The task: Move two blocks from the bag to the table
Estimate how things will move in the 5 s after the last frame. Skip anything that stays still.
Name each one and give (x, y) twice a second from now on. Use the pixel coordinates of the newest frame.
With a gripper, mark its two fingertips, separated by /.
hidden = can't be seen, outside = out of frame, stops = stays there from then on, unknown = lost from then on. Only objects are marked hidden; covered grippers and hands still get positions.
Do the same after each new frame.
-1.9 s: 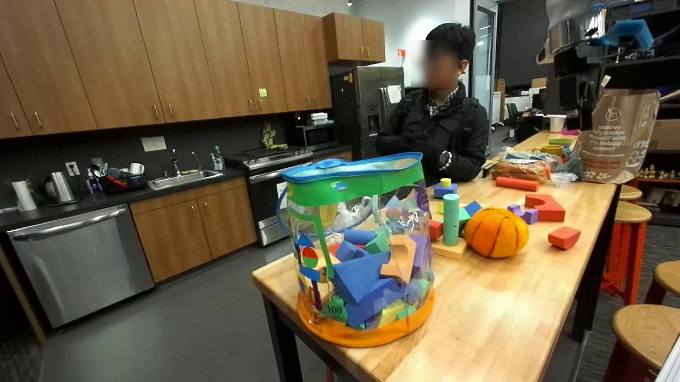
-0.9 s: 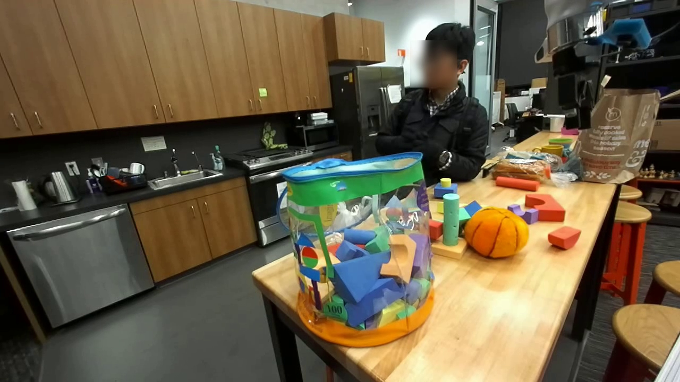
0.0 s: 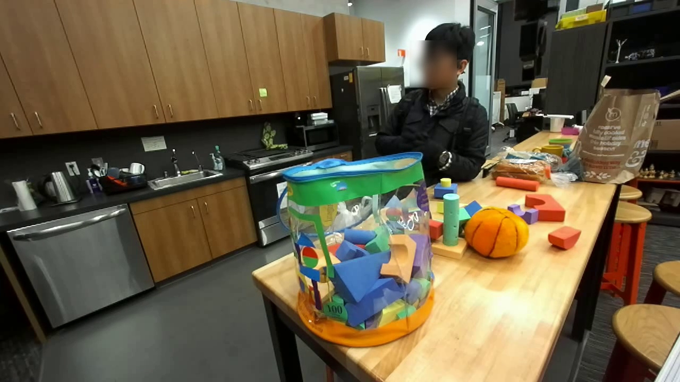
gripper: (535, 77)/(528, 82) (485, 63)/(482, 71) (437, 67)/(437, 78) (404, 91)/(409, 104) (396, 114)/(403, 128) (397, 114)/(403, 127) (390, 121)/(394, 134) (364, 133)/(366, 148) (342, 162)/(345, 178) (343, 170)/(350, 184) (344, 164)/(350, 177)

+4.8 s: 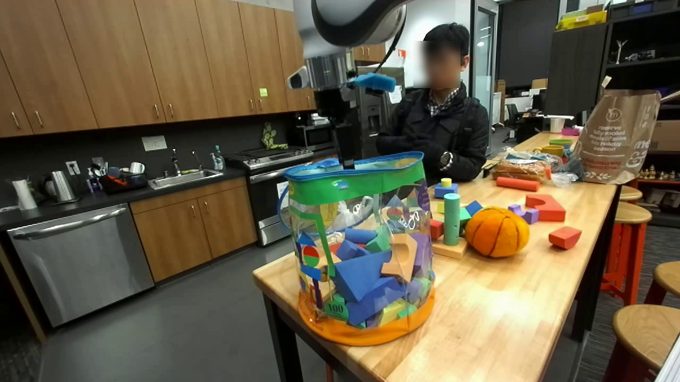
gripper: (344, 164)/(351, 177) (340, 171)/(345, 184) (343, 202)/(347, 215) (350, 224)/(353, 238) (351, 220)/(351, 236) (353, 223)/(354, 240) (356, 225)/(357, 241) (354, 225)/(355, 241) (353, 228)/(353, 244) (352, 237)/(351, 250) (351, 236)/(350, 244)

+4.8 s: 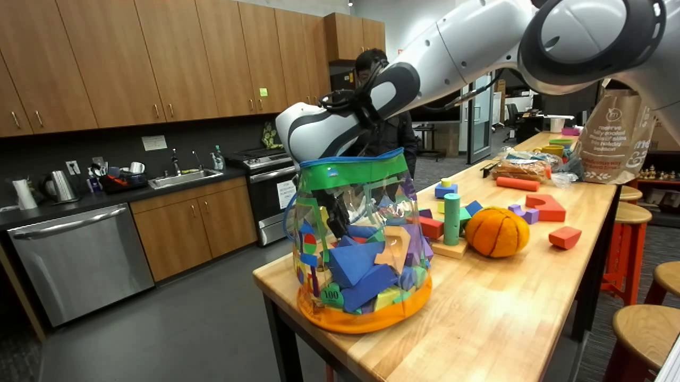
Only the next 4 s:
blue cylinder block: (361, 232) (357, 223) (355, 206) (353, 175) (353, 136) (362, 107) (390, 116) (423, 134) (426, 198)
red block: hidden (357, 237) (356, 222) (355, 192) (353, 154) (361, 126) (388, 134) (419, 150) (435, 198)
gripper: (352, 237)/(351, 246) (347, 229)/(346, 237) (340, 209)/(339, 217) (339, 184)/(337, 193) (336, 137)/(334, 148) (347, 103)/(343, 115) (378, 112)/(372, 122) (415, 129)/(408, 137) (427, 140)/(418, 150)

